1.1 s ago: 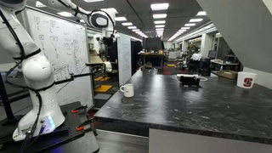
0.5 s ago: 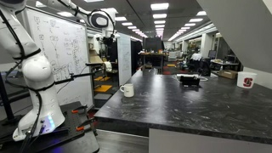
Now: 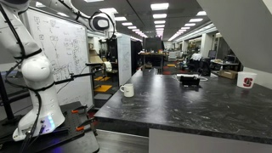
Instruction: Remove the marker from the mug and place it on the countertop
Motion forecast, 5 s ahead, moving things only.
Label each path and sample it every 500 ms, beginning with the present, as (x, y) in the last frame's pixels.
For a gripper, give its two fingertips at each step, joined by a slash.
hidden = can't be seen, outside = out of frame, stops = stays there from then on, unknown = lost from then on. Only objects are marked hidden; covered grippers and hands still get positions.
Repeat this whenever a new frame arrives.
marker with red cap: hidden hidden hidden hidden hidden hidden hidden (130, 79) (130, 80) (129, 84) (127, 89)
gripper: (114, 61)/(113, 58) (123, 70)/(124, 68) (124, 80)/(126, 78) (127, 84)/(128, 83) (130, 86)/(130, 84) (131, 87)/(131, 85) (131, 88)/(131, 87) (133, 82)/(133, 81) (132, 76)/(132, 75) (132, 82)/(132, 82) (131, 88)/(131, 88)

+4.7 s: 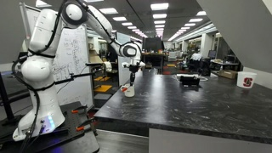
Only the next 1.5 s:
marker with red cap: (128, 88) (127, 91) (125, 94) (126, 103)
gripper: (132, 86)/(131, 85) (131, 90)/(131, 89) (129, 91)/(129, 91) (129, 92)/(128, 90)

